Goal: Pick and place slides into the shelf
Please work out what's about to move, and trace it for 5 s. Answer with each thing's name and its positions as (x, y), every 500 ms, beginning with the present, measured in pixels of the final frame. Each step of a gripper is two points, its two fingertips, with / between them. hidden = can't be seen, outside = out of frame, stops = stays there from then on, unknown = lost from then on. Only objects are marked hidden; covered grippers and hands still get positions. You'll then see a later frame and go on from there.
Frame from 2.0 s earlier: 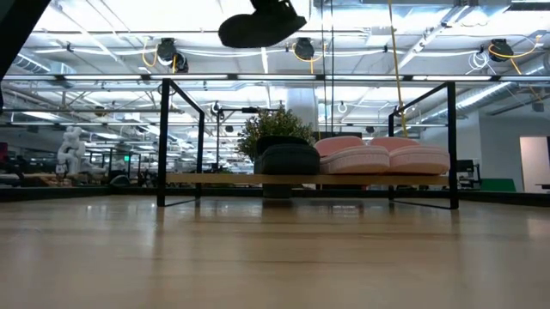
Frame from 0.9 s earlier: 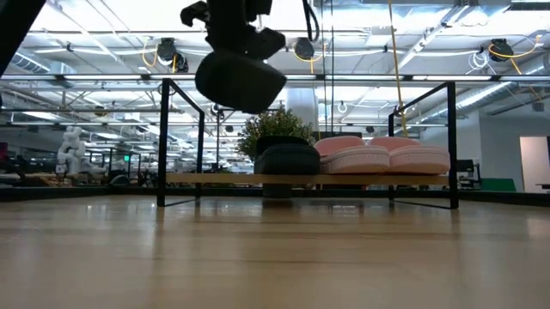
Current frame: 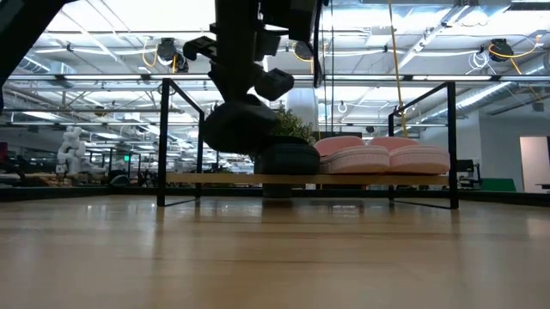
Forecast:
black slide sandal: (241, 125) (237, 126) (238, 125) (241, 106) (240, 67) (243, 56) (244, 52) (241, 47) (240, 44) stops
robot's left gripper: (235, 111)/(235, 111) (233, 112)/(233, 112) (233, 110)/(233, 110) (241, 90)/(241, 90) (245, 47)/(245, 47) (252, 45)/(252, 45) (250, 32)/(251, 32) stops
robot's right gripper: outside outside outside outside outside outside outside outside/(353, 3) (356, 24)/(352, 17) (353, 36)/(349, 23) (338, 39)/(339, 20)

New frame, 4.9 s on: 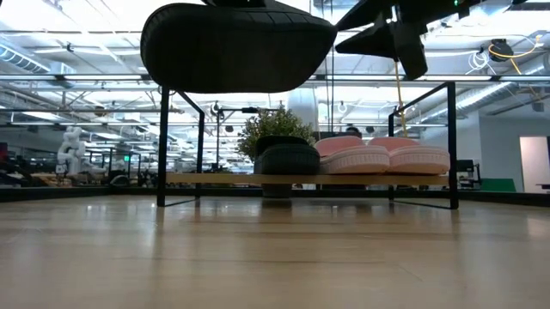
black slide sandal: (237, 45) (238, 46) (233, 46) (232, 45) (234, 44) (231, 43) (226, 41) (231, 37) (243, 24) (248, 18) (269, 23)
robot's left gripper: (247, 30)/(247, 30) (247, 30)/(247, 30) (246, 31)/(246, 31) (247, 30)/(247, 30) (247, 30)/(247, 30) (247, 30)/(247, 30) (247, 30)/(247, 30) (240, 27)/(241, 27) outside outside outside
robot's right gripper: (338, 38)/(339, 19) (336, 42)/(335, 24) (328, 46)/(328, 30) (326, 51)/(324, 35) (326, 54)/(324, 39) (320, 40)/(317, 27) (320, 48)/(319, 46) (322, 37)/(322, 35) (329, 29)/(328, 26) (333, 21)/(332, 18) (354, 12)/(354, 9)

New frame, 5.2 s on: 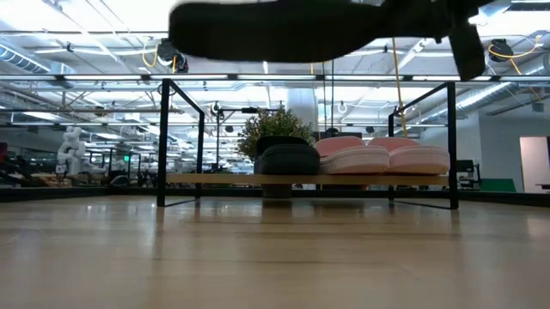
black slide sandal: (279, 27) (289, 45) (288, 17) (307, 11) (327, 5) hidden hidden hidden hidden hidden hidden
robot's right gripper: (366, 20)/(365, 16) (381, 28)/(380, 23) (384, 12)/(384, 7) outside outside outside outside outside outside outside outside

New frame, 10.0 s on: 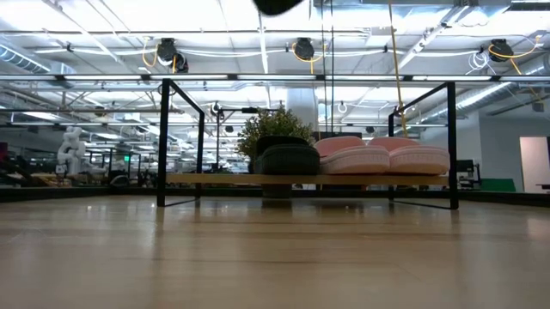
black slide sandal: (277, 3) (224, 36) (219, 91) (219, 94) (218, 101) (212, 117) (209, 118) (207, 122) (213, 134) (218, 136) (217, 149)
robot's left gripper: outside (223, 35)/(223, 35) (223, 84)/(223, 84) (226, 79)/(226, 79) (217, 91)/(217, 91) (217, 109)/(217, 109) (213, 106)/(213, 106) (213, 113)/(213, 114) (219, 125)/(219, 125) (226, 127)/(226, 128) (225, 138)/(225, 139)

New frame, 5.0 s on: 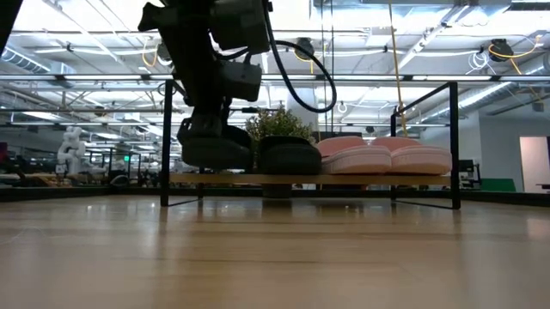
robot's left gripper: (225, 138)/(225, 139) (224, 148)/(224, 148) (224, 145)/(224, 150) (226, 139)/(224, 153) (230, 126)/(227, 144) (233, 57)/(231, 72) outside (76, 12)/outside (97, 9)/outside outside (76, 25)/outside

